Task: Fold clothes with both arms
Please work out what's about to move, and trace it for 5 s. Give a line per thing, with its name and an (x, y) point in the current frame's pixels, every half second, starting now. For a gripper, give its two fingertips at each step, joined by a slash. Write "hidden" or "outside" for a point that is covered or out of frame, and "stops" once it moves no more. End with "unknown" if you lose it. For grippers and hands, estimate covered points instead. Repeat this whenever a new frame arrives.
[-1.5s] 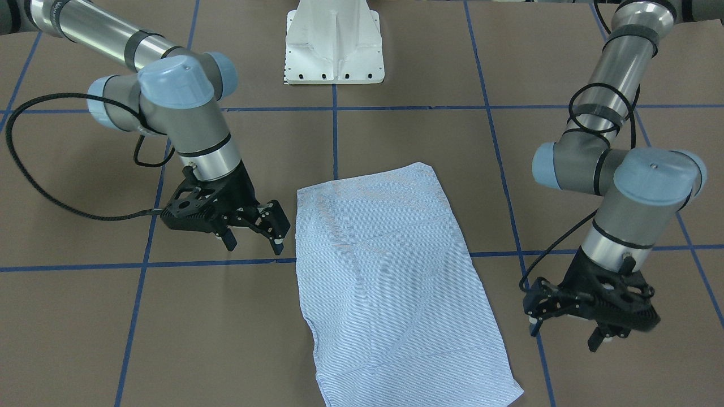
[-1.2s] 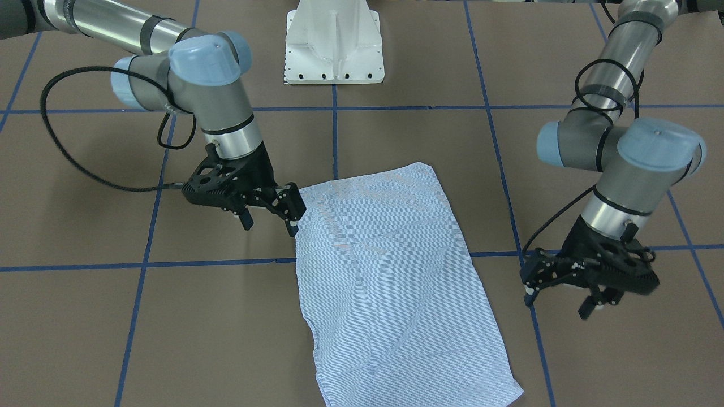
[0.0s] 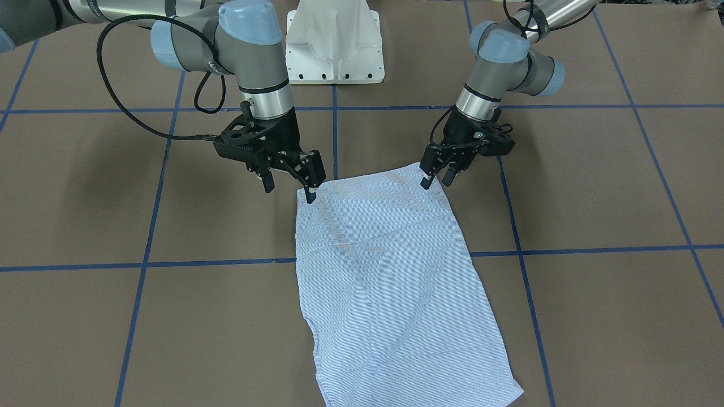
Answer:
robot's left gripper: (445, 188)/(425, 190) (437, 181)/(417, 183) (431, 178)/(413, 179) (420, 177)/(419, 177) stops
robot's right gripper: (310, 201)/(272, 192) (311, 201)/(273, 191) (312, 199)/(274, 190) (319, 194)/(285, 184) (326, 191)/(303, 177) (330, 198)/(315, 187) (331, 200)/(316, 189) (331, 204)/(316, 193) (337, 206)/(322, 195) (336, 202)/(334, 200) (328, 198)/(327, 198)

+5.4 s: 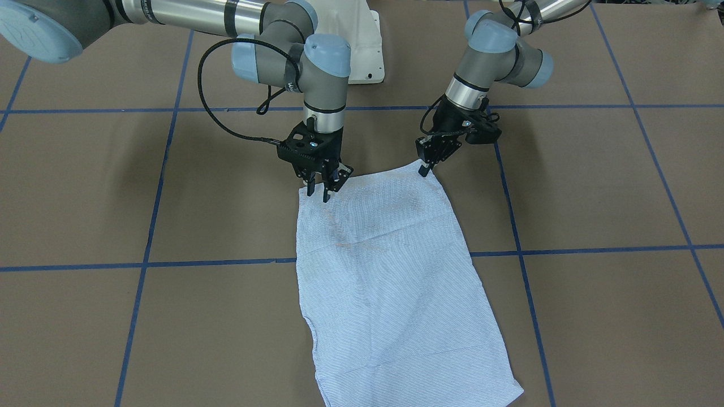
light blue striped shirt: (396, 293) (396, 293) (396, 293) (396, 293) (396, 293) (396, 293) (396, 293) (396, 293) (396, 293) (396, 292) (390, 276)
robot's left gripper: (422, 177)/(422, 177) (422, 177)/(422, 177) (422, 177)/(422, 177) (422, 177)/(422, 177) (421, 177)/(421, 177) (421, 176)/(420, 176) (421, 176)/(420, 176) (421, 176)/(420, 176) (420, 175)/(420, 175) (420, 175)/(420, 175) (413, 164)/(412, 164)
robot's right gripper: (326, 200)/(312, 195) (352, 196)/(313, 194) (361, 196)/(320, 194) (350, 198)/(308, 199) (335, 202)/(302, 195) (333, 202)/(305, 195) (338, 200)/(311, 192) (342, 202)/(316, 193) (337, 201)/(323, 196) (336, 197)/(334, 196) (335, 187)/(334, 187)

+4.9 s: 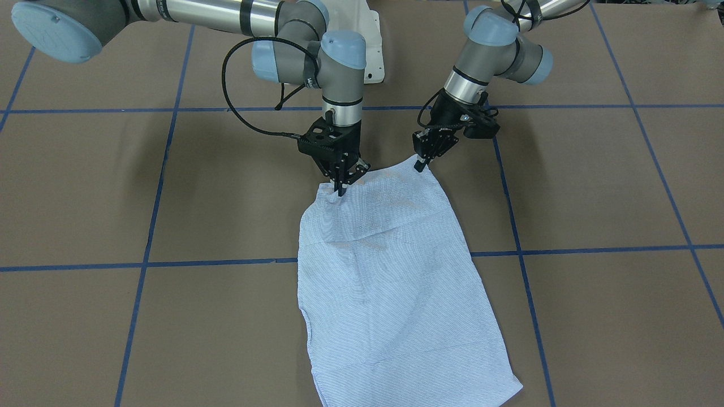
light blue striped shirt: (396, 291) (376, 243) (357, 195) (348, 179) (351, 197) (359, 221) (362, 229) stops
robot's left gripper: (417, 171)/(416, 171) (403, 140)/(402, 140) (396, 94)/(395, 94) (392, 58)/(392, 58) (396, 120)/(396, 120) (434, 187)/(433, 187) (441, 226)/(440, 226) (438, 243)/(437, 243) (459, 250)/(437, 251) (527, 225)/(480, 214) (646, 209)/(592, 192)
robot's right gripper: (340, 193)/(338, 193) (313, 161)/(311, 161) (302, 101)/(300, 101) (290, 82)/(288, 82) (309, 150)/(307, 150) (334, 207)/(332, 206) (344, 231)/(342, 231) (350, 240)/(344, 239) (369, 253)/(334, 247) (268, 250)/(216, 249) (47, 197)/outside

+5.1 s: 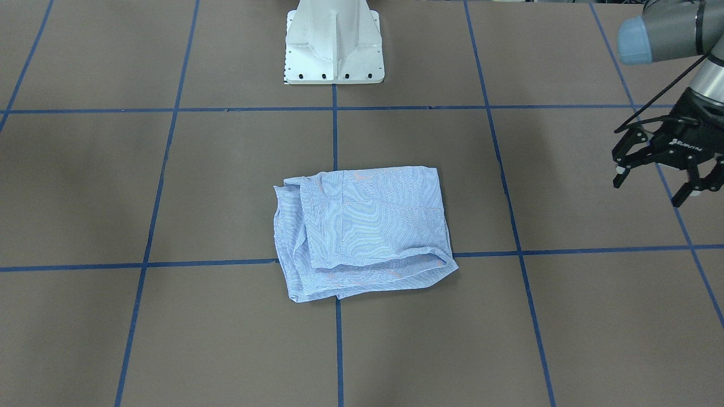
robot's left gripper: (670, 206)/(615, 188) outside/(680, 178) outside outside outside outside outside outside stops

